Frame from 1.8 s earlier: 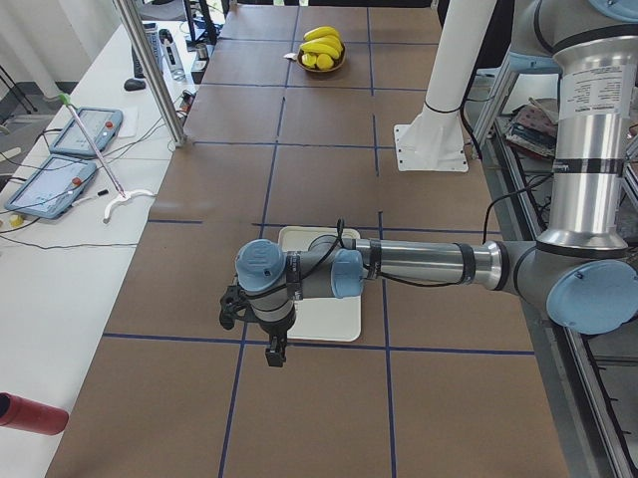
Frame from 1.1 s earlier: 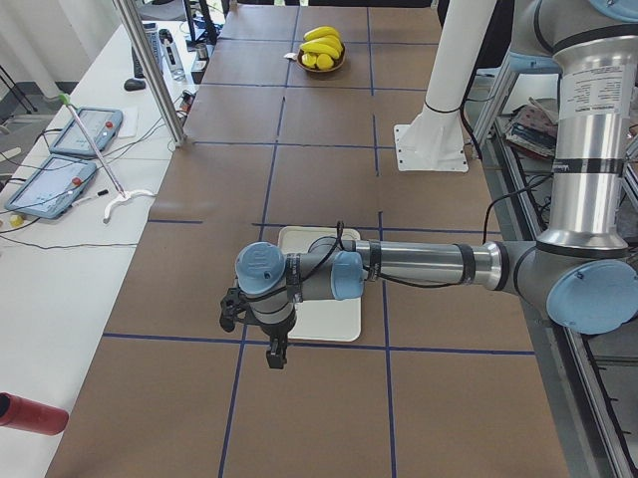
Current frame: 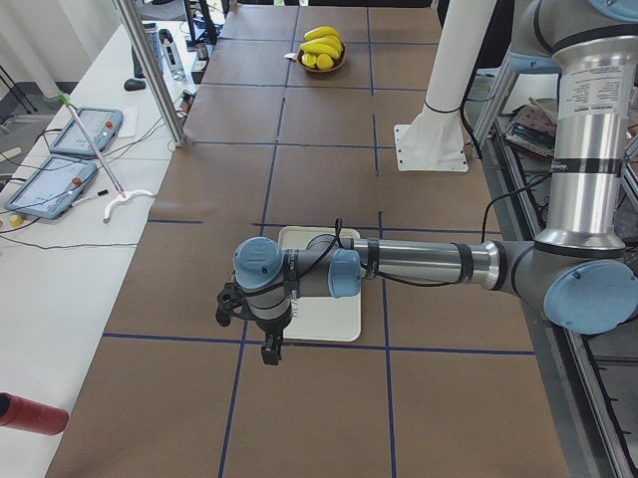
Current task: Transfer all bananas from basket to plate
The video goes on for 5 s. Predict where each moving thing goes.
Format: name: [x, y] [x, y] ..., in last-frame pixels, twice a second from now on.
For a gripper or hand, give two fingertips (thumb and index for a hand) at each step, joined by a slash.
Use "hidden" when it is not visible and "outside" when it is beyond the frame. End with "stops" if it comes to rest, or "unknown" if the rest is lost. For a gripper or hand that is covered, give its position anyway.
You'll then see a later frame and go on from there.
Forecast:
robot's left gripper: [277, 357]/[285, 320] [276, 355]/[284, 319] [277, 351]/[284, 315] [271, 343]/[281, 308] [274, 338]/[284, 304] [274, 337]/[285, 303] [273, 334]/[283, 301] [271, 333]/[282, 300] [270, 332]/[282, 299] [271, 327]/[282, 294] [273, 323]/[283, 290]
robot's right gripper: [321, 1]/outside [321, 1]/outside outside outside [317, 6]/[314, 1] [325, 19]/[321, 15] [328, 29]/[325, 24] [331, 35]/[327, 29] [330, 37]/[327, 32] [330, 35]/[328, 32] [332, 28]/[331, 26]

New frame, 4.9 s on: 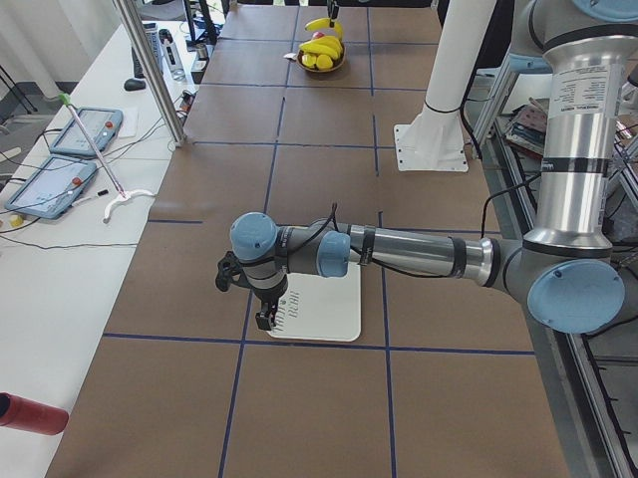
yellow banana: [325, 25] [323, 22] [317, 40] [311, 61] [310, 78] [319, 87] [327, 97] [328, 100] stops
robot's left gripper: [273, 323]/[283, 290] [273, 324]/[283, 291] [272, 321]/[282, 288] [256, 284]/[265, 252] [258, 237]/[262, 206] [268, 179]/[268, 151] [283, 126]/[276, 99] [304, 109]/[297, 84] [314, 109]/[308, 85] [318, 108]/[314, 92] [318, 105]/[315, 94]
robot's right gripper: [332, 29]/[330, 27] [330, 26]/[329, 25] [326, 27]/[324, 27] [312, 56]/[311, 55] [318, 84]/[318, 83] [332, 99]/[331, 98] stops

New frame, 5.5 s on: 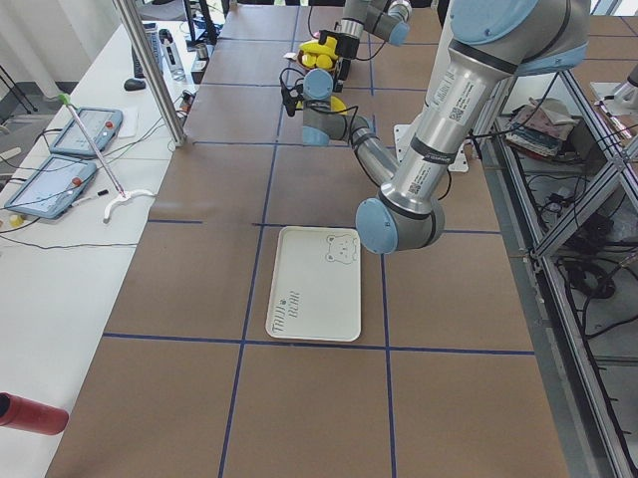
yellow banana: [326, 105] [321, 154] [315, 204] [311, 251] [311, 281] [310, 294] [310, 304] [309, 307] [308, 310] stops
robot's left gripper: [313, 110]/[310, 100] [295, 146]/[292, 136] [296, 207]/[294, 198] [298, 256]/[297, 246] [300, 286]/[298, 276] [299, 304]/[296, 294] [299, 310]/[296, 297] [295, 300]/[291, 277] [295, 263]/[290, 240] [298, 242]/[293, 219] [297, 239]/[293, 216]
robot's right gripper: [337, 92]/[334, 92] [335, 79]/[334, 77] [332, 77]/[332, 72] [330, 76]/[331, 71] [330, 76]/[331, 71] [330, 76]/[331, 71] [330, 75]/[331, 70] [327, 72]/[328, 67] [323, 62]/[324, 54] [322, 53]/[322, 42] [315, 51]/[318, 37]

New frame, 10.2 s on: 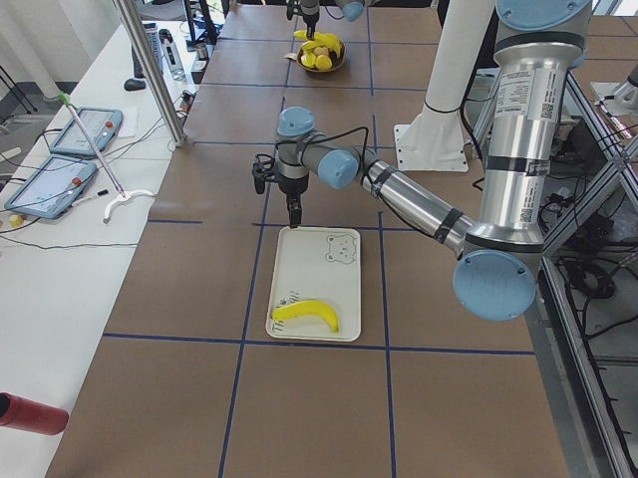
yellow banana: [317, 39] [315, 36] [313, 36] [311, 43] [324, 66] [336, 89] stops
hand on the left: outside outside outside outside outside [68, 21]/[67, 28] [97, 26]/[98, 33] [128, 31]/[132, 39] [159, 36]/[166, 45] outside outside
robot's left gripper: [293, 227]/[290, 204] [294, 227]/[291, 203] [292, 222]/[289, 199] [288, 195]/[286, 171] [289, 159]/[284, 133] [295, 142]/[290, 116] [316, 116]/[312, 90] [324, 108]/[320, 82] [328, 105]/[326, 79] stops
robot's right gripper: [313, 41]/[314, 34] [313, 34]/[315, 28] [307, 35]/[308, 30] [308, 43]/[308, 39] [325, 70]/[324, 68] [335, 85]/[334, 84] [333, 90]/[332, 89] stops

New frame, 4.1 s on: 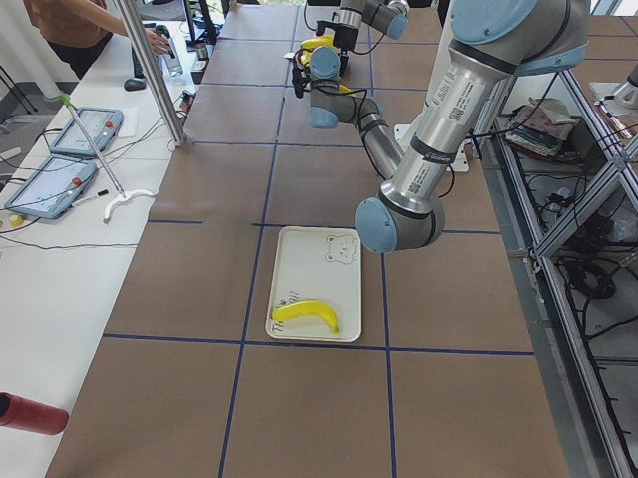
yellow banana: [333, 90] [333, 90] [333, 90] [333, 90] hidden hidden hidden hidden [318, 237] [316, 248] [313, 269]
robot's left gripper: [329, 104]/[326, 78] [330, 102]/[328, 79] [329, 100]/[326, 80] [328, 96]/[327, 85] [328, 96]/[327, 85] [322, 100]/[321, 90] [306, 126]/[304, 116] [291, 166]/[290, 157] [302, 221]/[300, 212] [303, 255]/[300, 246] [300, 274]/[296, 265]
robot's right gripper: [335, 89]/[333, 89] [336, 89]/[334, 89] [336, 90]/[334, 90] [336, 89]/[335, 89] [339, 86]/[335, 86] [343, 81]/[338, 82] [345, 76]/[340, 78] [341, 74]/[337, 75] [337, 73]/[334, 73] stops

